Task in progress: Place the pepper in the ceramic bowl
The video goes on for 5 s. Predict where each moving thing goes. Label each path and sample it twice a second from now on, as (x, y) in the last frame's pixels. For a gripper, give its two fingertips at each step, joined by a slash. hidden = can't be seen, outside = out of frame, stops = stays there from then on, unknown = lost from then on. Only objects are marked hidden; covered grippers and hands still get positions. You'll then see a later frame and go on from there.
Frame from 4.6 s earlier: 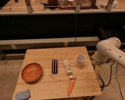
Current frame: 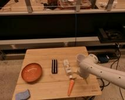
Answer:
robot's right gripper: (86, 82)/(74, 73) (86, 83)/(73, 75) (85, 84)/(72, 76) (84, 84)/(70, 77) (81, 84)/(67, 80) (80, 84)/(66, 81) (79, 84)/(65, 82) (78, 84)/(64, 82) (79, 84)/(65, 82) (79, 85)/(66, 82) (79, 85)/(67, 83)

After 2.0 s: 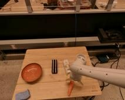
orange pepper: (71, 86) (71, 86) (71, 86) (71, 86) (71, 86) (71, 86) (71, 86) (71, 86) (68, 85) (66, 83) (63, 82)
robot's right gripper: (81, 84)/(67, 80) (80, 84)/(66, 81) (79, 84)/(65, 82) (78, 84)/(64, 82) (79, 84)/(65, 82) (79, 85)/(66, 82) (79, 85)/(67, 83) (78, 85)/(69, 83) (74, 84)/(71, 83) (73, 83)/(70, 82) (72, 80)/(69, 80)

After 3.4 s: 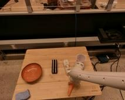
orange pepper: (71, 86) (69, 85) (66, 84) (64, 82) (61, 81) (59, 79) (56, 78) (54, 76) (51, 75) (48, 74) (46, 72)
robot's right gripper: (79, 85)/(69, 83) (75, 84)/(71, 83) (74, 83)/(70, 82) (73, 80)/(69, 80) (71, 78)/(67, 78) (69, 75)/(66, 75) (66, 76)/(59, 75) (60, 74)/(55, 74) (55, 73)/(52, 73) (50, 70)/(48, 70) (45, 69)/(44, 69)

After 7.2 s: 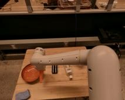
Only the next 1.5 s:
orange pepper: (42, 73) (36, 71) (30, 69) (31, 67)
robot's right gripper: (40, 70)/(39, 70) (34, 68)/(32, 68) (29, 65)/(28, 65) (33, 66)/(24, 66)

